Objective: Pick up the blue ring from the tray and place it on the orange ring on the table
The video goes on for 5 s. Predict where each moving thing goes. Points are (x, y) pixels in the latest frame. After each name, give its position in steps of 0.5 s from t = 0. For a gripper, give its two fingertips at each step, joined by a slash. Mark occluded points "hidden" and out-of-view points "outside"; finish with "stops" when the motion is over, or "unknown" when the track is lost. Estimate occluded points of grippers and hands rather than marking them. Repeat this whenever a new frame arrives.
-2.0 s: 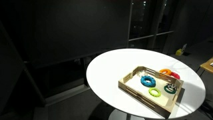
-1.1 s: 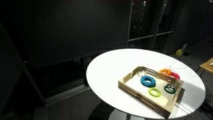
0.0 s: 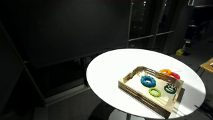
blue ring: (148, 81) (148, 81) (148, 81) (148, 81) (148, 81) (148, 81) (148, 81) (148, 81) (148, 81) (149, 78) (155, 72)
gripper: (198, 42)/(189, 48) (192, 45)/(183, 50) (189, 47)/(179, 52) (175, 55)/(166, 60) (168, 65)/(159, 69) (164, 70)/(155, 74) (162, 74)/(152, 78) (158, 75)/(150, 80) (154, 78)/(150, 80) (152, 76)/(149, 77) (156, 67)/(152, 69)

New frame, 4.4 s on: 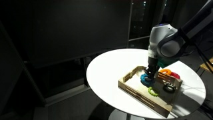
blue ring: (147, 79) (154, 73) (160, 67) (166, 62) (171, 64) (171, 68) (170, 70) stops
gripper: (153, 77)/(149, 78) (154, 69)/(151, 70) (163, 62)/(160, 63) (172, 60)/(168, 62) (177, 63)/(173, 64) (177, 67)/(173, 68) (176, 68)/(171, 69) (178, 65)/(167, 69) (177, 62)/(167, 66) (179, 56)/(168, 60) (180, 50)/(171, 54)

